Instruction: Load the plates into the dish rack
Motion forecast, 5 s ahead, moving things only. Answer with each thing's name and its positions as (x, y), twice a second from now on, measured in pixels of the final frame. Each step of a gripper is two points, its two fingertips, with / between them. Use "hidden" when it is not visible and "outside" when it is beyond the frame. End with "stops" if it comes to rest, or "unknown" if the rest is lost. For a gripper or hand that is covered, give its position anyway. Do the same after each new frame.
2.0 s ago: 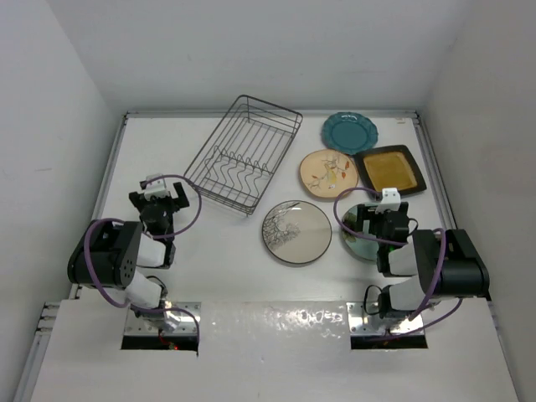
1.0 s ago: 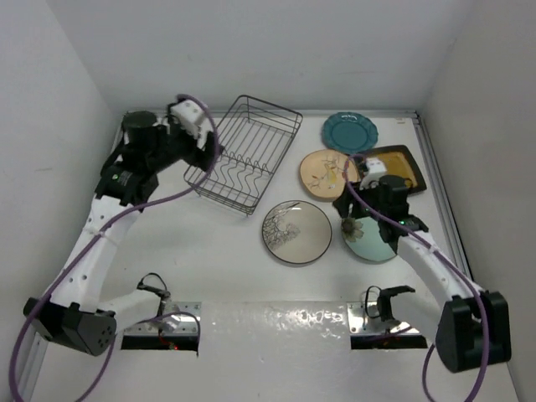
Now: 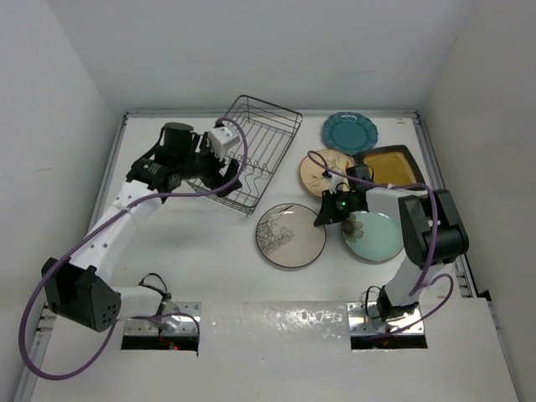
grey plate with tree pattern: (291, 235) (286, 239) (289, 238) (293, 224) (289, 177) (214, 99) (206, 122) (200, 131) (199, 121) (210, 125) (212, 138)
robot's left gripper: (227, 167)/(242, 185) (268, 194)/(278, 219) (284, 199)/(291, 223) (291, 219)/(292, 220) (289, 166)/(290, 167) (203, 93)/(205, 93) (195, 111)/(197, 112) (194, 122)/(196, 123) (194, 110)/(196, 110) (202, 115)/(204, 116) (203, 129)/(205, 130)
robot's right gripper: (316, 224)/(318, 224) (313, 220)/(313, 220) (311, 218)/(312, 217) (314, 210)/(314, 209) (338, 183)/(360, 176) (346, 188)/(368, 185) (345, 195)/(368, 191) stops

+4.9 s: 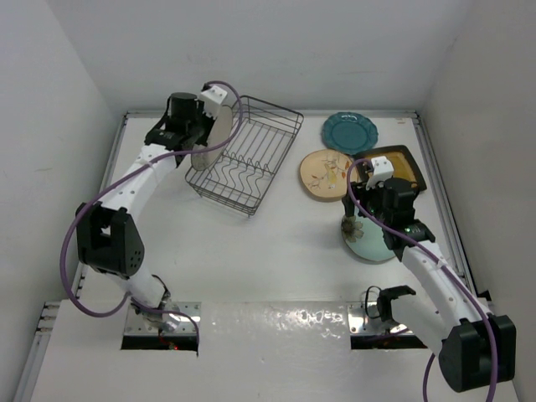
light green flower plate: (373, 232) (373, 232) (373, 232) (373, 232) (373, 232) (373, 232) (385, 234) (388, 234) (378, 225) (367, 214) (352, 220)
square black and yellow plate: (389, 172) (389, 172) (389, 172) (389, 172) (389, 172) (389, 172) (389, 172) (389, 172) (391, 170) (399, 166) (401, 165)
robot's left gripper: (204, 128)/(206, 128) (202, 128)/(204, 128) (202, 135)/(203, 136) (203, 138)/(207, 140) (192, 126)/(210, 133) (189, 90)/(213, 100) (240, 129)/(256, 145) (244, 136)/(260, 151) (245, 139)/(260, 154) (242, 138)/(257, 153) (256, 147)/(269, 164)
robot's right gripper: (343, 197)/(366, 193) (343, 198)/(366, 193) (343, 198)/(366, 193) (341, 200)/(363, 195) (338, 202)/(363, 198) (382, 203)/(401, 218) (391, 218)/(406, 232) (409, 211)/(430, 228) (406, 229)/(413, 237) (390, 228)/(391, 229) (372, 237)/(373, 238)

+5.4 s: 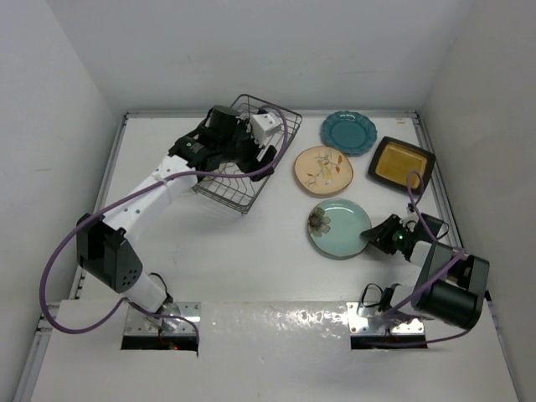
light green flower plate: (339, 228) (329, 228) (322, 223) (316, 217) (314, 211) (304, 182) (274, 135) (244, 135) (225, 134) (226, 137) (225, 140)
robot's left gripper: (261, 155)/(274, 172) (267, 158)/(279, 176) (291, 177)/(298, 201) (306, 174)/(310, 199) (307, 198)/(308, 200) (298, 181)/(300, 184) (228, 112)/(232, 114) (208, 132)/(212, 133) (204, 132)/(208, 133) (207, 137)/(211, 139) (204, 134)/(207, 136)
robot's right gripper: (362, 235)/(366, 239) (354, 235)/(354, 235) (350, 215)/(351, 215) (341, 201)/(341, 201) (341, 196)/(341, 196) (340, 189)/(360, 184) (349, 187)/(372, 186) (349, 193)/(372, 192) (349, 196)/(372, 194) stops

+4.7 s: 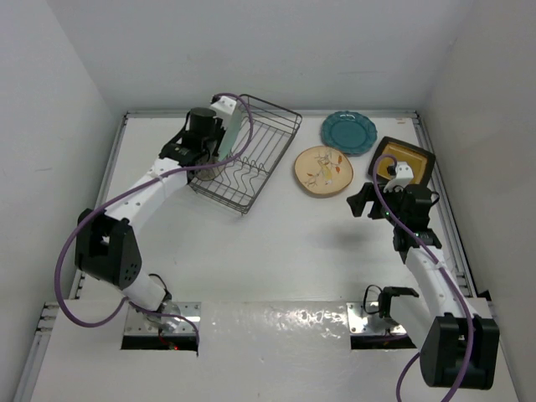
light green flower plate: (227, 139) (223, 140) (222, 145) (218, 153) stops
tan plate with bird pattern: (323, 170) (323, 170) (323, 170) (323, 170) (323, 170) (323, 170) (323, 170) (320, 172) (319, 187) (311, 189) (304, 188)
robot's left gripper: (207, 136)/(211, 137) (202, 134)/(205, 136) (203, 141)/(207, 142) (205, 151)/(208, 153) (199, 137)/(219, 143) (199, 115)/(223, 123) (201, 113)/(224, 124) (209, 117)/(231, 129) (256, 135)/(274, 158) (281, 151)/(295, 176) (289, 149)/(300, 167)
robot's right gripper: (348, 197)/(372, 196) (348, 198)/(371, 197) (347, 199)/(370, 197) (347, 199)/(369, 197) (348, 201)/(370, 203) (348, 183)/(365, 194) (343, 169)/(352, 177) (344, 179)/(345, 179) (347, 182)/(347, 182) (338, 176)/(339, 176) (333, 170)/(333, 170)

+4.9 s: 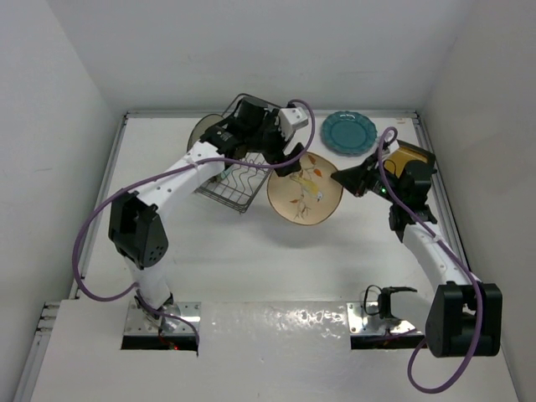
tan plate with bird pattern: (305, 188) (301, 188) (284, 173) (246, 136) (231, 141) (227, 137) (226, 145) (227, 154) stops
robot's left gripper: (287, 145)/(301, 169) (296, 169)/(297, 171) (277, 164)/(278, 165) (230, 121)/(232, 122) (215, 130)/(217, 131) (210, 121)/(212, 122) (209, 128)/(211, 129) (214, 136)/(216, 137) (213, 142)/(221, 145) (207, 95)/(240, 106) (217, 114)/(246, 130)
robot's right gripper: (333, 172)/(334, 172) (334, 168)/(335, 168) (335, 165)/(352, 163) (339, 170)/(357, 170) (338, 175)/(357, 174) (338, 178)/(356, 177) (338, 181)/(356, 180) (337, 183)/(355, 181) (337, 184)/(356, 183) (374, 198)/(385, 214) (399, 186)/(402, 203)

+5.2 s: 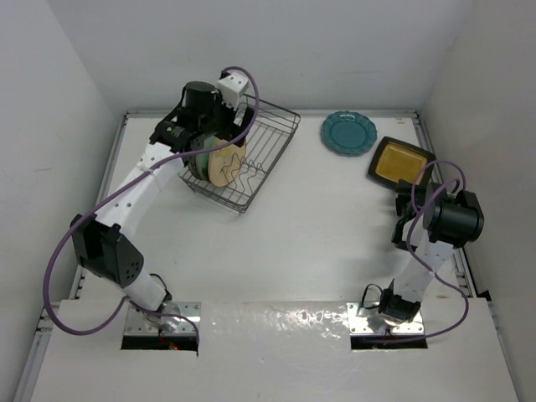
square black and yellow plate: (401, 165) (401, 164) (401, 166) (388, 184) (363, 196) (354, 196) (340, 190) (330, 203) (330, 209) (336, 212) (338, 214)
robot's left gripper: (220, 114)/(248, 130) (226, 116)/(253, 132) (226, 115)/(254, 130) (230, 115)/(258, 133) (256, 129)/(280, 151) (264, 136)/(285, 160) (291, 138)/(299, 169) (313, 150)/(312, 182) (330, 179)/(326, 207) (329, 190)/(329, 192) (326, 192)/(327, 194)
robot's right gripper: (402, 182)/(402, 196) (409, 178)/(408, 188) (410, 188)/(410, 189) (397, 212)/(397, 213) (377, 217)/(377, 218) (376, 202)/(377, 203) (363, 189)/(364, 189) (352, 190)/(353, 189) (348, 188)/(349, 188) (347, 188)/(348, 187) (342, 188)/(356, 179)

